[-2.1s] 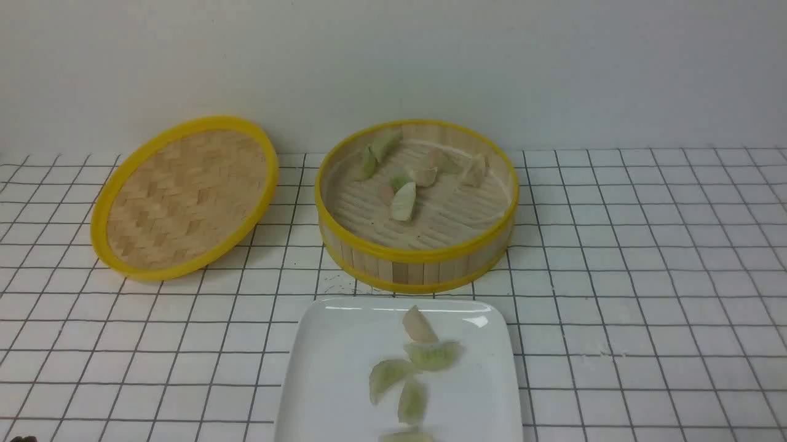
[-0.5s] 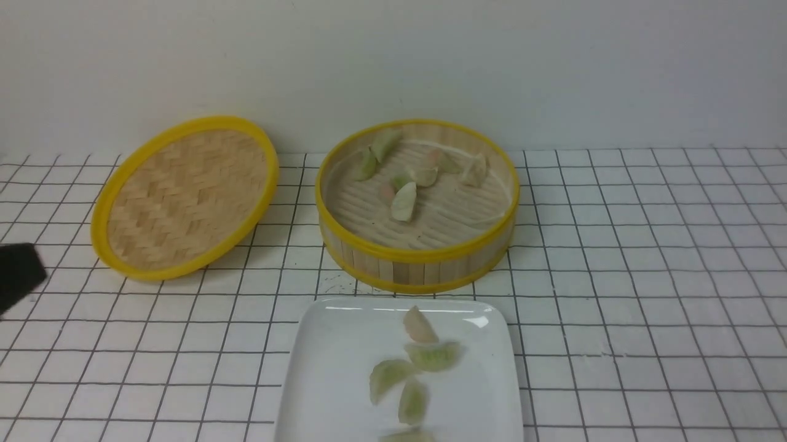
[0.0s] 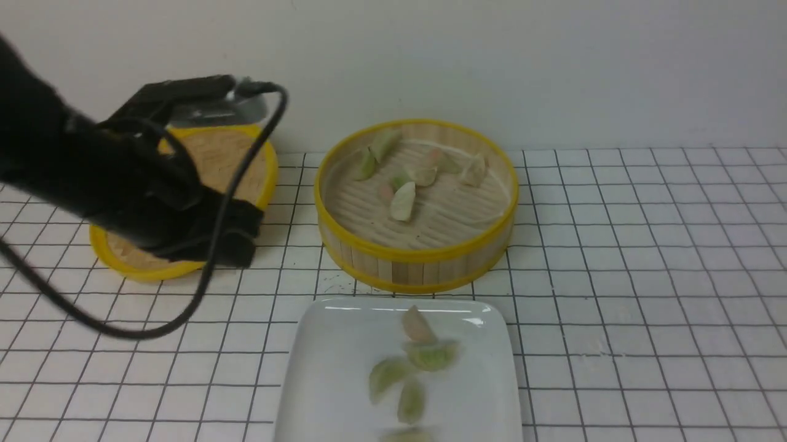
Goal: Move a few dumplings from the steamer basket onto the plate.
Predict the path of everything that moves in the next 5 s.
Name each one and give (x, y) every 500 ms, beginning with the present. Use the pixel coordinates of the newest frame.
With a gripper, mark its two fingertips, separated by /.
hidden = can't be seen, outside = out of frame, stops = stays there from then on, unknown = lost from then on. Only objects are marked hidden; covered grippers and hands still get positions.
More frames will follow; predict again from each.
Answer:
pale white dumpling: (403, 203) (403, 203) (403, 203) (404, 204) (405, 205) (405, 206) (411, 133) (329, 275) (343, 373) (358, 382) (358, 382)
robot's left gripper: (251, 253)/(251, 253) (373, 194)/(383, 198) (392, 193)/(420, 207) (404, 200)/(404, 200) (403, 192)/(412, 197) (397, 208)/(419, 220) (392, 126)/(412, 135) (315, 311)/(338, 321) (319, 352)/(358, 365) (304, 293)/(308, 294) (242, 205)/(242, 205)
robot's right gripper: outside outside outside outside outside outside outside outside (705, 169)/(707, 169) (521, 114)/(525, 113) (451, 164)/(482, 159)

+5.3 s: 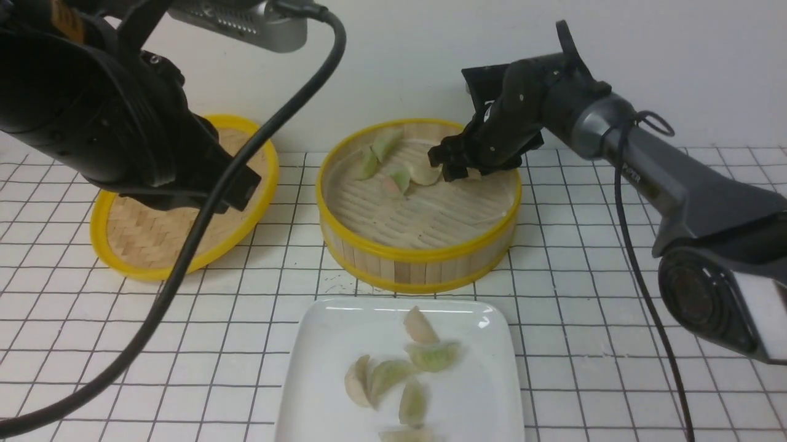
pale beige dumpling: (473, 172) (473, 172) (477, 141) (467, 359) (448, 426) stops
robot's left gripper: (223, 196)/(223, 196) (217, 194)/(217, 194) (209, 191)/(209, 191) (228, 197)/(228, 197) (238, 200)/(238, 200) (247, 203)/(247, 203) (259, 177)/(259, 177) (185, 213)/(185, 213) (126, 333)/(126, 333) (4, 377)/(4, 377) outside
robot's right gripper: (450, 174)/(481, 169) (468, 178)/(485, 174) (450, 139)/(471, 136) (453, 403)/(473, 393) (437, 398)/(480, 374) (733, 202)/(733, 202) outside outside stops

